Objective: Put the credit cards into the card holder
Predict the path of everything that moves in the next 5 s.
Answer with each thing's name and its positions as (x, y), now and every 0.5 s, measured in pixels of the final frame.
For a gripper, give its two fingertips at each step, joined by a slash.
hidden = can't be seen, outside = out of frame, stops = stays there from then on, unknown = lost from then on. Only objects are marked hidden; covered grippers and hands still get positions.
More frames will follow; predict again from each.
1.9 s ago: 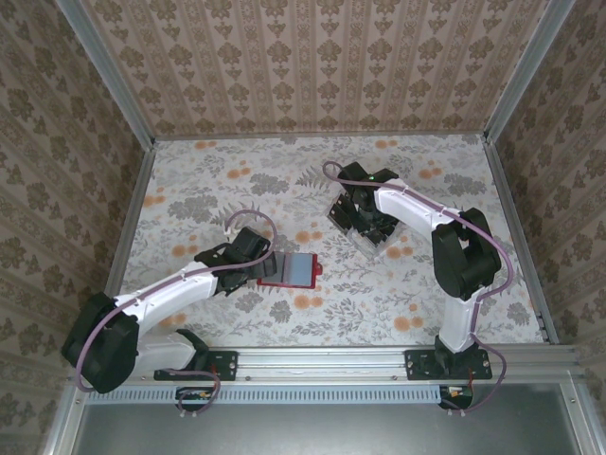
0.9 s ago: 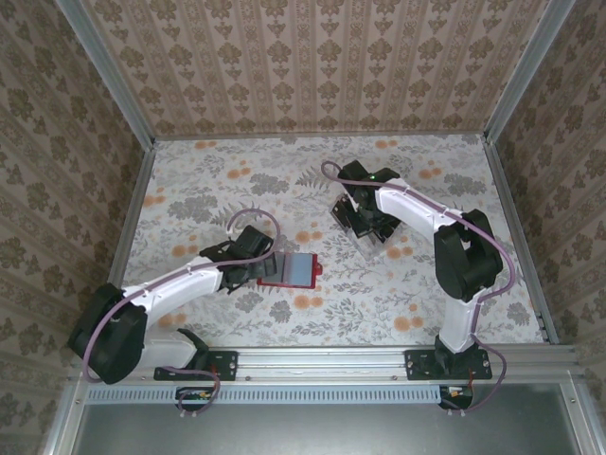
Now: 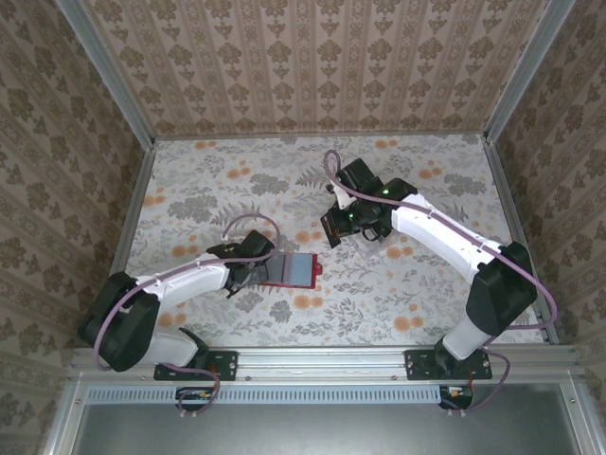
black credit card: (330, 228) (324, 237) (312, 251) (306, 254) (302, 258) (298, 261) (299, 265) stops
robot's left gripper: (221, 276)/(254, 271) (234, 284)/(267, 280) (239, 271)/(273, 266) (244, 278)/(276, 271) (241, 278)/(272, 268) (239, 278)/(270, 268) (239, 278)/(270, 268) (238, 278)/(269, 269) (238, 278)/(269, 269) (240, 280)/(272, 272) (240, 281)/(273, 274)
robot's right gripper: (333, 228)/(334, 228) (326, 236)/(327, 236) (315, 250)/(316, 250) (310, 253)/(310, 253) (304, 258)/(305, 258) (302, 260)/(303, 260) (304, 264)/(304, 264) stops

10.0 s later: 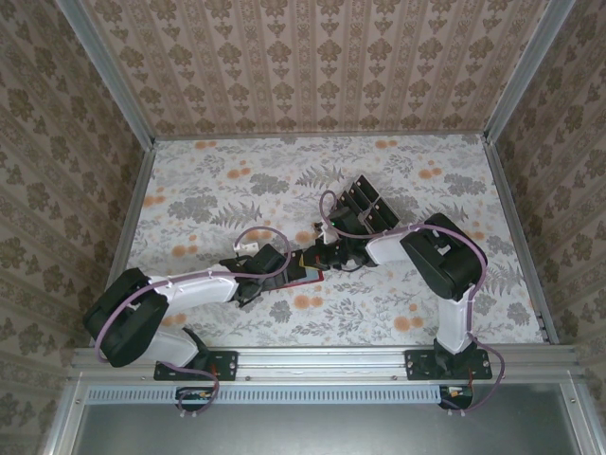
black credit card: (295, 265) (296, 267) (296, 267) (294, 267) (291, 267) (291, 267) (294, 267) (292, 268) (286, 269) (277, 272) (273, 273)
robot's left gripper: (241, 281)/(273, 273) (241, 281)/(273, 273) (241, 281)/(273, 273) (241, 281)/(273, 273) (240, 280)/(272, 272) (226, 278)/(258, 267) (221, 287)/(253, 276) stops
robot's right gripper: (301, 264)/(302, 264) (302, 265)/(302, 265) (302, 267)/(303, 267) (300, 266)/(300, 266) (297, 266)/(297, 266) (290, 263)/(299, 266) (300, 261)/(308, 262) (303, 265)/(308, 264) (295, 268)/(298, 268) (285, 271)/(288, 270) (278, 272)/(282, 271)

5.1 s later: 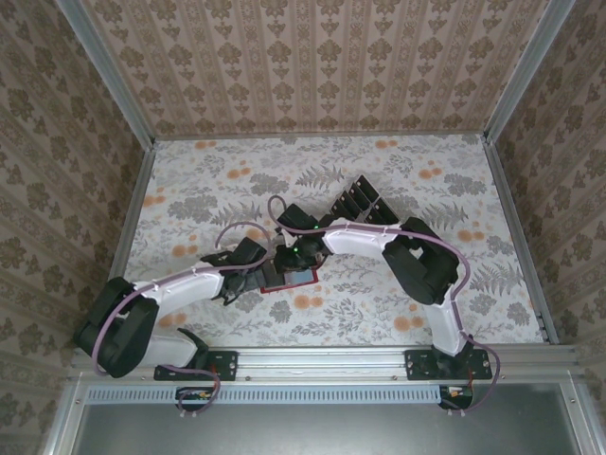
robot's left gripper: (222, 286)/(254, 277) (221, 279)/(252, 268) (219, 283)/(251, 272) (219, 283)/(251, 273) (219, 283)/(251, 273) (218, 272)/(249, 261) (224, 259)/(255, 248) (242, 275)/(274, 267) (237, 282)/(269, 276) (234, 280)/(267, 274) (244, 276)/(277, 274)
robot's right gripper: (279, 270)/(285, 269) (286, 263)/(288, 263) (284, 267)/(286, 267) (278, 267)/(280, 267) (277, 264)/(281, 264) (295, 256)/(299, 256) (301, 263)/(308, 263) (299, 260)/(309, 259) (297, 266)/(309, 265) (289, 267)/(300, 267) (287, 267)/(299, 267)

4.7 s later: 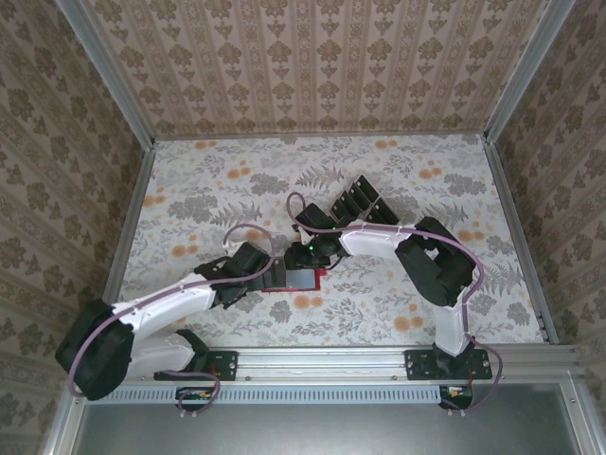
robot's left gripper: (233, 278)/(266, 272) (251, 275)/(284, 276) (256, 276)/(288, 278) (253, 279)/(285, 280) (252, 279)/(284, 279) (250, 278)/(283, 278) (229, 274)/(262, 268) (224, 278)/(257, 272) (230, 275)/(263, 269) (231, 267)/(264, 261) (231, 268)/(264, 262)
robot's right gripper: (288, 267)/(300, 267) (287, 267)/(299, 267) (286, 267)/(299, 267) (286, 264)/(299, 264) (293, 267)/(306, 267) (288, 268)/(301, 269) (264, 262)/(277, 263) (260, 268)/(273, 269) (300, 206)/(314, 207) (329, 208)/(342, 204) (335, 214)/(346, 209)

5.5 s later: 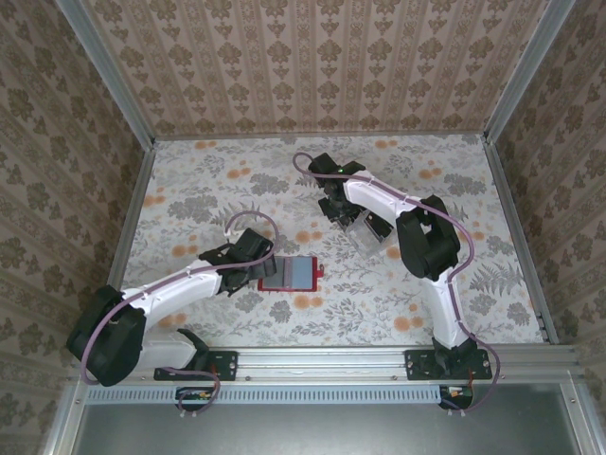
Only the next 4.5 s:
black credit card: (340, 215) (340, 215) (328, 227) (313, 241) (298, 256) (292, 266) (294, 269) (299, 264) (301, 261) (301, 260)
robot's left gripper: (232, 267)/(265, 261) (233, 268)/(266, 262) (234, 267)/(267, 261) (233, 267)/(266, 262) (233, 268)/(266, 263) (231, 270)/(265, 265) (231, 270)/(264, 266) (237, 270)/(270, 266) (246, 263)/(278, 261) (243, 265)/(276, 263)
robot's right gripper: (336, 215)/(344, 211) (337, 213)/(342, 211) (337, 213)/(338, 212) (329, 201)/(330, 201) (301, 253)/(302, 253) (293, 261)/(294, 261) (299, 266)/(299, 266) (305, 256)/(306, 257) stops

